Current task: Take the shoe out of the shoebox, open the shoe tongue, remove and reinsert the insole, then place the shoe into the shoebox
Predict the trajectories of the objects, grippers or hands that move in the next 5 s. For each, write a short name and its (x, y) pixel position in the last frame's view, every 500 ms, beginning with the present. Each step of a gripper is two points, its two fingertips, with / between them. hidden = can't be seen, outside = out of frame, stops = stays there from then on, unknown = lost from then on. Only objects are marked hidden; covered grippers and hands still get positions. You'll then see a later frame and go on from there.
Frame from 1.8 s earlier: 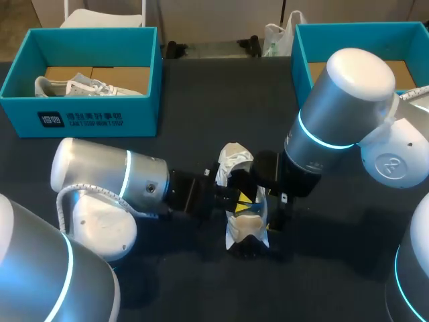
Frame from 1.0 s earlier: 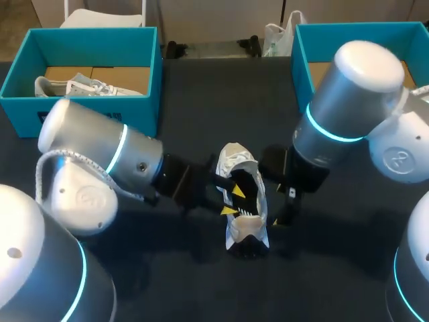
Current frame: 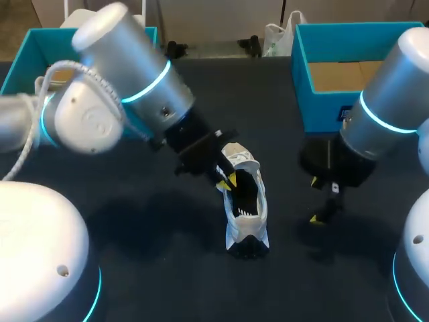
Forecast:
robot's left gripper: (234, 184)/(231, 186) (225, 178)/(224, 178) (231, 177)/(231, 177) (238, 175)/(237, 175) (239, 184)/(239, 184) (235, 198)/(234, 198) (231, 210)/(230, 210) (236, 212)/(236, 212) (249, 222)/(248, 222) (247, 224)/(246, 224) (246, 213)/(245, 213)
robot's right gripper: (317, 222)/(317, 191) (354, 220)/(350, 187) (359, 222)/(355, 188) (359, 222)/(355, 188) (379, 216)/(375, 183) (390, 216)/(384, 183) stops

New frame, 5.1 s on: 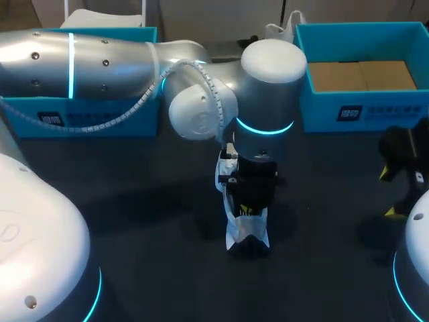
robot's left gripper: (247, 209)/(247, 209) (247, 201)/(241, 201) (257, 200)/(225, 204) (258, 196)/(222, 200) (257, 191)/(221, 194) (259, 188)/(223, 191) (258, 167)/(222, 172) (248, 137)/(226, 140) (244, 140)/(231, 141) (246, 168)/(234, 169) (248, 182)/(238, 183)

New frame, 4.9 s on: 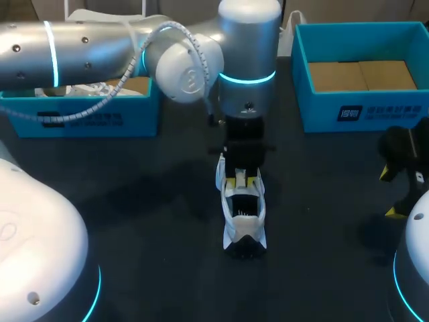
robot's left gripper: (245, 184)/(235, 185) (245, 188)/(233, 189) (250, 184)/(235, 187) (251, 161)/(224, 172) (250, 161)/(217, 180) (242, 163)/(224, 191) (240, 183)/(242, 217) (241, 192)/(246, 228) (243, 205)/(248, 239) (242, 217)/(246, 251) (243, 221)/(247, 256)

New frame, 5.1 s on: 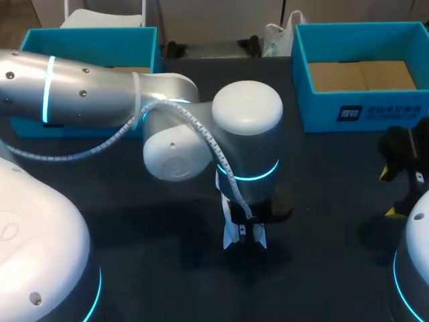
white sneaker: (241, 199) (241, 199) (240, 184) (235, 157) (226, 119) (213, 89) (200, 59) (155, 30) (119, 6) (97, 2) (70, 0)
robot's left gripper: (245, 222)/(249, 256) (247, 231)/(249, 251) (246, 234)/(246, 240) (239, 206)/(240, 211) (221, 151)/(221, 156) (206, 111)/(206, 116) (192, 91)/(192, 95) (133, 47)/(133, 51) (108, 37)/(107, 41) (73, 20)/(72, 24) (43, 5)/(41, 8)

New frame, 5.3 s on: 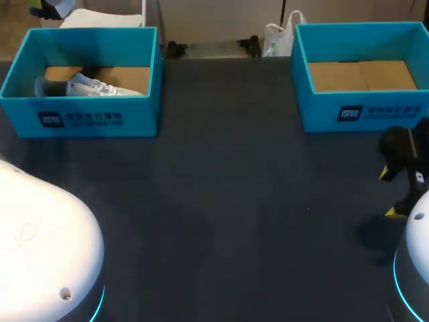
white sneaker: (73, 0) (67, 0) (61, 0) (60, 2) (67, 11) (75, 25) (82, 36) (88, 45) (91, 50) (94, 53) (96, 55)
robot's left gripper: (39, 4)/(36, 7) (26, 7)/(21, 10) (8, 3)/(2, 5) (10, 1)/(3, 2) (18, 22)/(11, 22) (23, 27)/(17, 27) (33, 39)/(27, 39) (40, 44)/(35, 43) (42, 49)/(37, 48) (47, 53)/(41, 52) (49, 51)/(43, 51)

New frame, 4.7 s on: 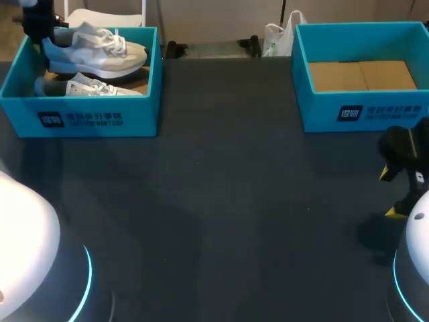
white sneaker: (95, 53) (97, 57) (99, 62) stops
robot's left gripper: (47, 51)/(41, 50) (50, 55)/(45, 54) (54, 61)/(49, 60) (59, 63)/(48, 62) (68, 59)/(41, 57) (61, 44)/(31, 44) (52, 51)/(20, 51) (50, 64)/(17, 64) (50, 79)/(17, 78) (53, 91)/(26, 90) (53, 95)/(27, 95)

